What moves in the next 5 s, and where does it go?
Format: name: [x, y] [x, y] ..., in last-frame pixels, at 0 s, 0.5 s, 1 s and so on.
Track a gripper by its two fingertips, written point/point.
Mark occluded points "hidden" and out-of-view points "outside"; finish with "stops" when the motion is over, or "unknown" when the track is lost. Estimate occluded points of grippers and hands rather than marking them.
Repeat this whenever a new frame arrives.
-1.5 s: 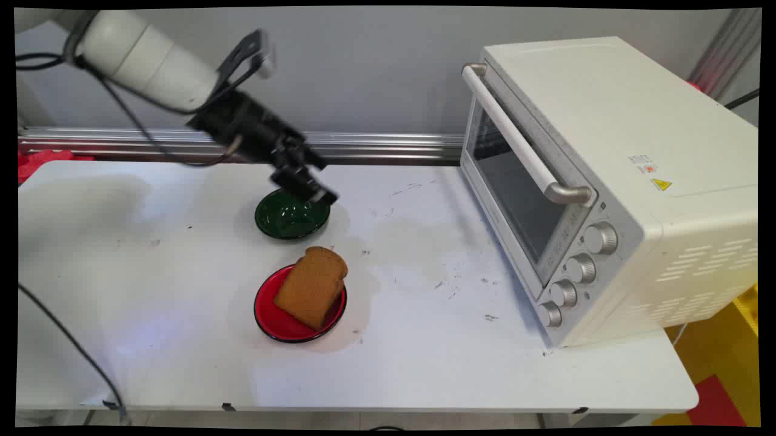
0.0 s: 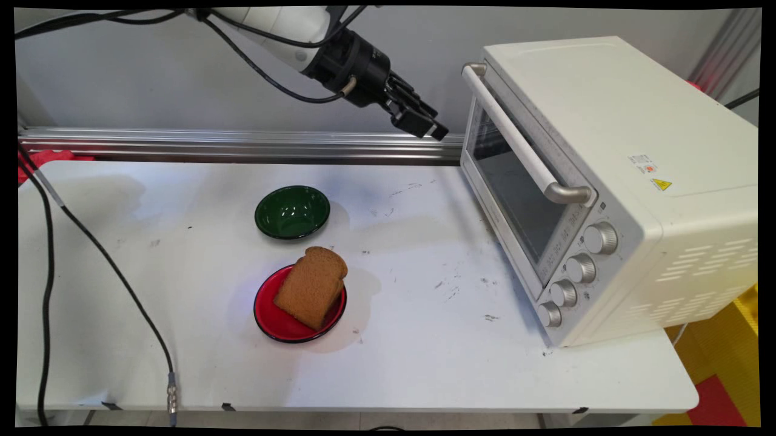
glass oven door with handle: [518, 173] [518, 173] [518, 173] [518, 173] [518, 173] [518, 173] [518, 173] [517, 173] [504, 177] [486, 186] [464, 197]
black robot gripper: [444, 134]/[435, 115] [456, 124]/[449, 109] [468, 114]/[462, 103] [496, 98]/[490, 90] [513, 101]/[506, 92] [523, 110]/[516, 101] [525, 118]/[519, 109] [523, 124]/[517, 114] [500, 137]/[494, 127] [468, 157]/[464, 146] [433, 179]/[430, 168]

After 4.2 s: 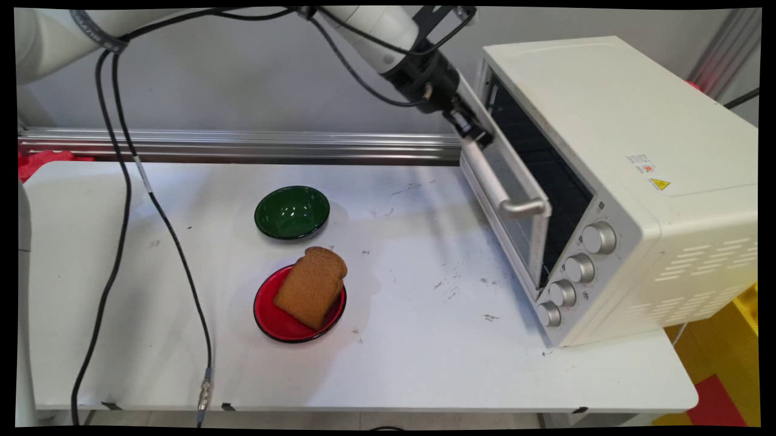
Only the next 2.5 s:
glass oven door with handle: [498, 179] [477, 191] [461, 200] [453, 208] [445, 215] [441, 219]
black robot gripper: [489, 143]/[484, 133] [454, 166]/[450, 155] [428, 184]/[425, 173] [414, 197]/[412, 185] [401, 209]/[400, 197] [394, 216]/[393, 203]

